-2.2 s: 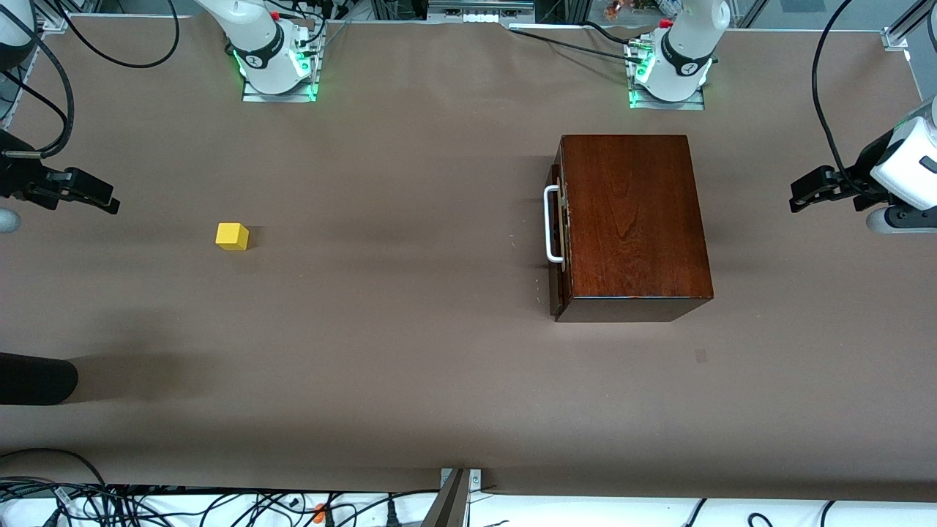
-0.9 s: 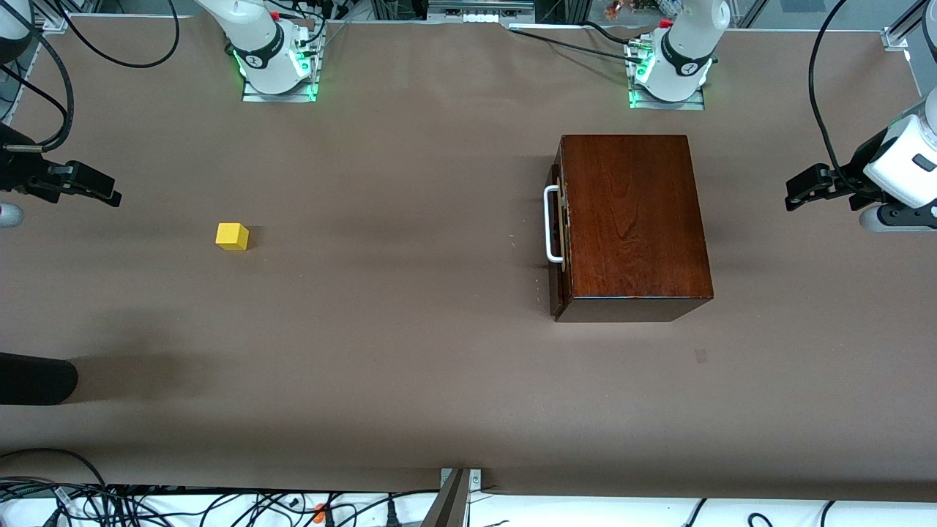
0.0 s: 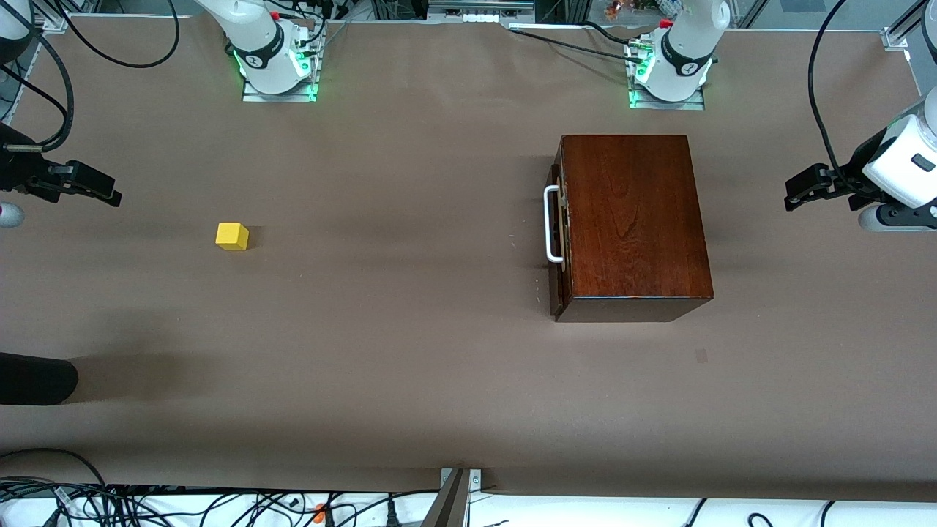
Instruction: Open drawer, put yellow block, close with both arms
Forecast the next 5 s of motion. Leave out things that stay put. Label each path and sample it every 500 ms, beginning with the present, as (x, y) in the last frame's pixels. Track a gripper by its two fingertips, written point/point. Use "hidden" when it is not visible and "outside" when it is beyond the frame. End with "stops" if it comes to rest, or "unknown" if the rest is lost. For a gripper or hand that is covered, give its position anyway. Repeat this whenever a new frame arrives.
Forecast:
robot's left gripper: (789, 204)/(849, 204) (781, 203)/(839, 204) (780, 203)/(839, 204) (752, 193)/(812, 198) (618, 180)/(673, 182) (509, 175)/(558, 175) (490, 182)/(535, 184) (494, 186)/(536, 189) (507, 204)/(548, 207) (508, 212)/(549, 215) (510, 222)/(551, 225)

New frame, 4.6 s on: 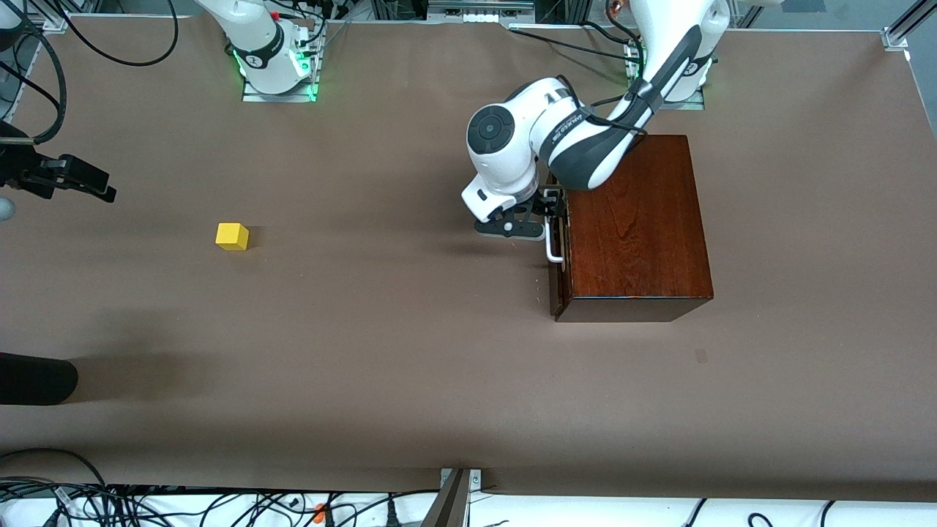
wooden drawer with white handle: (594, 225) (594, 225) (594, 225) (592, 225) (587, 225) (563, 225) (547, 225) stops
robot's left gripper: (508, 214)/(549, 217) (511, 223)/(551, 226) (509, 224)/(550, 228) (508, 225)/(549, 228) (497, 226)/(537, 229) (475, 226)/(516, 229) (455, 223)/(495, 228) (447, 223)/(488, 229) (456, 211)/(503, 215) (523, 200)/(576, 200) (670, 200)/(729, 200)
robot's right gripper: (54, 193)/(110, 197) (54, 194)/(111, 197) (53, 194)/(110, 197) (46, 193)/(103, 197) (44, 193)/(102, 197) (43, 193)/(101, 197) (42, 193)/(100, 197) (40, 193)/(98, 197) (49, 192)/(106, 196) (130, 213)/(178, 216) (202, 232)/(240, 234)

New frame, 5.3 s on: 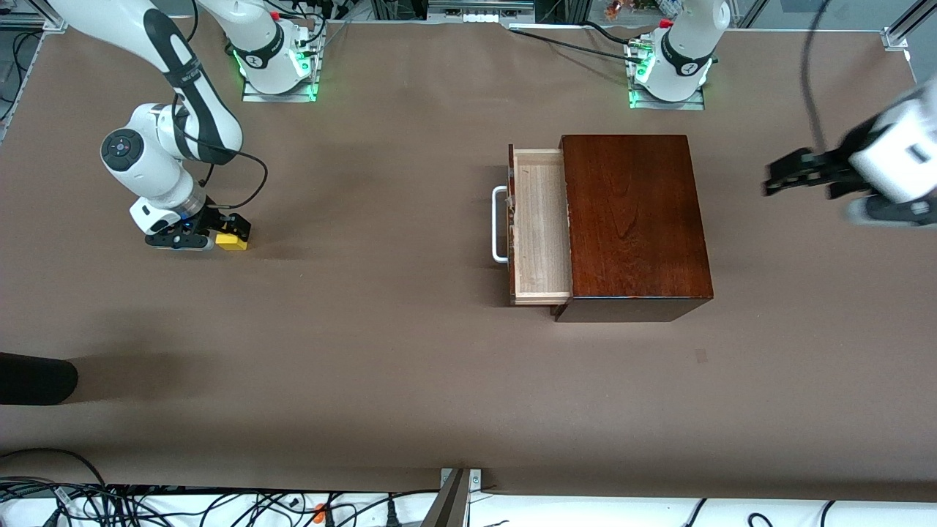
yellow block: (231, 236) (224, 236) (193, 230) (297, 209) (413, 186) (506, 169) (532, 173) (535, 188) stops
robot's left gripper: (769, 188)/(829, 191) (782, 188)/(840, 189) (783, 198)/(842, 198) (793, 199)/(852, 199) (797, 206)/(855, 205) (796, 208)/(855, 208) stops
robot's right gripper: (207, 236)/(243, 239) (216, 238)/(237, 239) (187, 230)/(211, 232) (238, 200)/(263, 212) (412, 169)/(428, 190) (514, 157)/(523, 180) (533, 165)/(541, 187) (535, 179)/(540, 201) (537, 171)/(546, 204) (505, 160)/(518, 202) (359, 172)/(395, 210)

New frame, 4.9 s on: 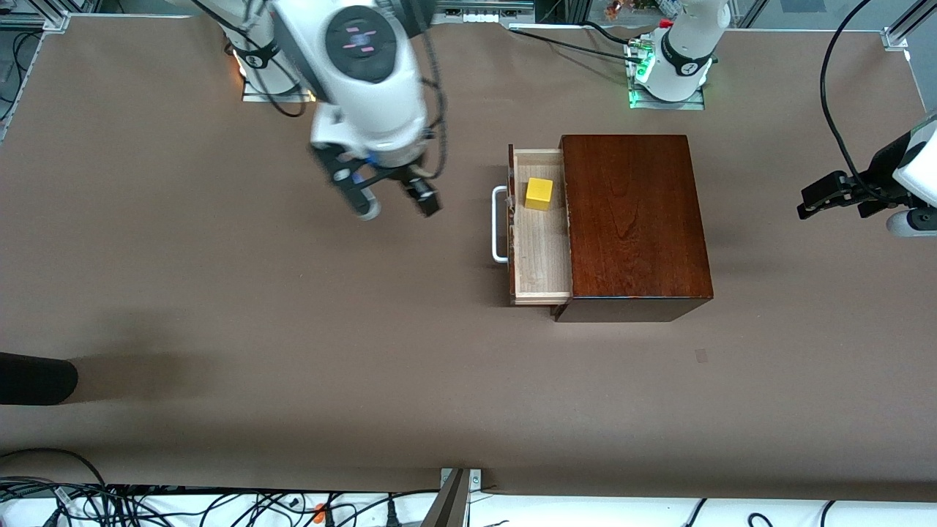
robot's left gripper: (802, 213)/(859, 212) (802, 213)/(859, 212) (801, 213)/(858, 212) (767, 208)/(825, 212) (738, 203)/(795, 212) (622, 195)/(675, 197) (517, 195)/(566, 191) (480, 207)/(497, 206) (486, 225)/(487, 225) (500, 236)/(500, 236) (508, 241)/(509, 241)
robot's right gripper: (394, 165)/(424, 206) (238, 178)/(286, 202) (84, 177)/(141, 183) (53, 185)/(113, 185) (53, 185)/(113, 187) (59, 185)/(117, 187) (60, 185)/(118, 188) (59, 185)/(117, 188) stops

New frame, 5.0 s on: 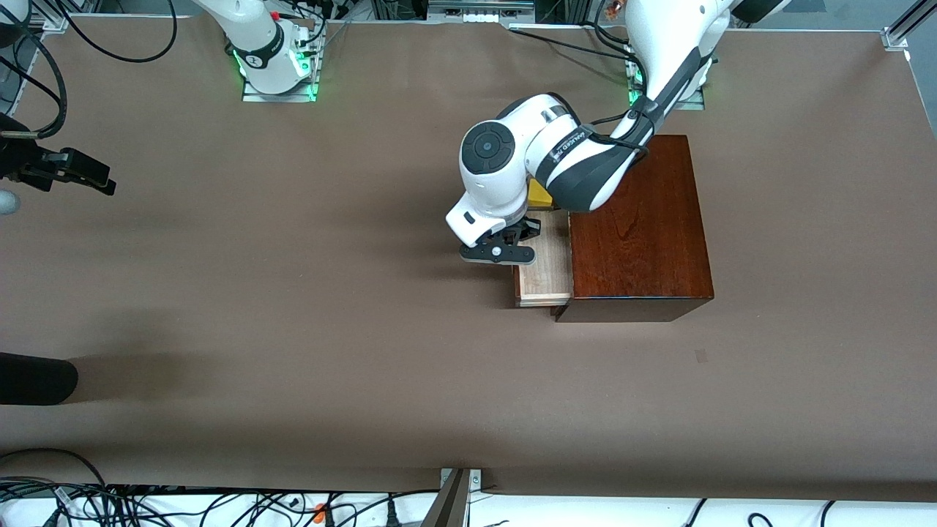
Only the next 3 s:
wooden drawer with white handle: (548, 225) (567, 225) (594, 225) stops
robot's left gripper: (508, 241)/(509, 241) (527, 240)/(528, 240) (562, 253)/(562, 253) (549, 244)/(572, 246) (600, 221)/(655, 220) (736, 220)/(795, 222) (756, 211)/(815, 211)

